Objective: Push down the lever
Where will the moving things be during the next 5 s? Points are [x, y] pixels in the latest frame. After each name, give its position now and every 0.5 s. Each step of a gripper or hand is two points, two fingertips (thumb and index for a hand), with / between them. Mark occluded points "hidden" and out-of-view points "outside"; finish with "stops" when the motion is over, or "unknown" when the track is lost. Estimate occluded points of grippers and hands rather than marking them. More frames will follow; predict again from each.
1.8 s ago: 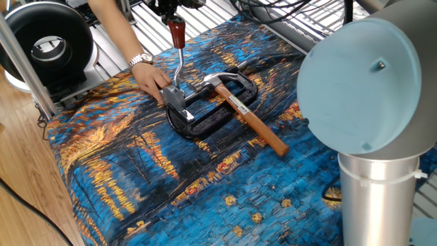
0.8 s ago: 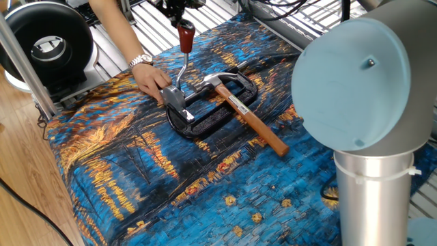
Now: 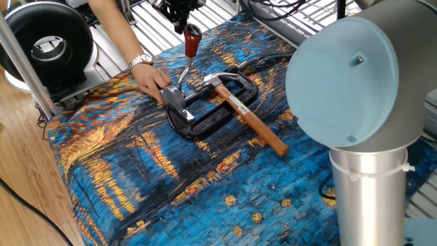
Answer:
metal lever with red knob: [185, 70] [186, 71] [188, 73] [189, 75] [191, 77] [193, 80] [195, 84] [197, 87] [199, 90] [200, 92] [200, 95]
gripper: [178, 34]/[183, 30] [180, 36]/[186, 33] [185, 38]/[190, 35] [186, 43]/[195, 39] [191, 47]/[199, 43] [196, 53]/[203, 48] [200, 63]/[208, 58] [207, 69]/[211, 67] [214, 74]/[217, 72] [217, 78]/[221, 75] [218, 81]/[227, 73]

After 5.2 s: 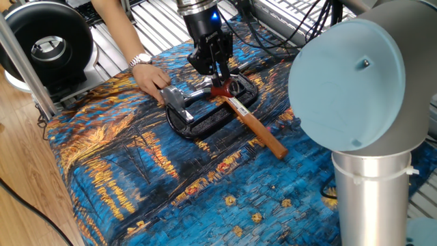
gripper: [218, 86]/[227, 79] [220, 88]/[229, 81] [222, 78]/[226, 74] [220, 81]/[224, 77] [222, 88]/[226, 85] [223, 93]/[226, 90] [221, 100]/[225, 97] [224, 96]/[227, 93] [225, 93]/[227, 91] [221, 92]/[224, 90] [225, 96]/[227, 94]

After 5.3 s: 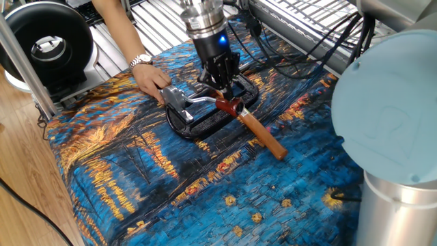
metal lever with red knob: [202, 103] [202, 106] [203, 108] [202, 113] stops
human hand with wristwatch: [170, 83]/[163, 103] [170, 83]/[163, 103] [170, 83]/[163, 103] [170, 83]/[163, 103] [170, 83]/[163, 103] [170, 83]/[163, 103] [159, 79]/[152, 92] [145, 73]/[138, 79] outside outside outside
gripper: [228, 98]/[229, 97] [229, 105]/[231, 104] [228, 113]/[229, 112] [226, 121]/[227, 120] [226, 124]/[228, 123] [226, 123]/[226, 123] [215, 108]/[216, 108] [198, 90]/[198, 90] [194, 79]/[195, 79] [196, 64]/[197, 64] [193, 62]/[193, 62]

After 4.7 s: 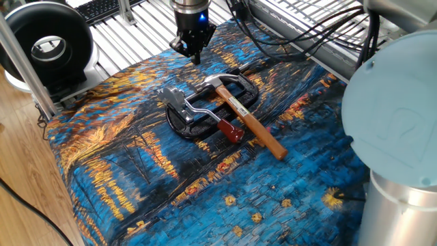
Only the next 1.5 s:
gripper: [195, 63]/[196, 63] [194, 59]/[195, 59] [205, 39]/[205, 38] [206, 35]/[206, 35]

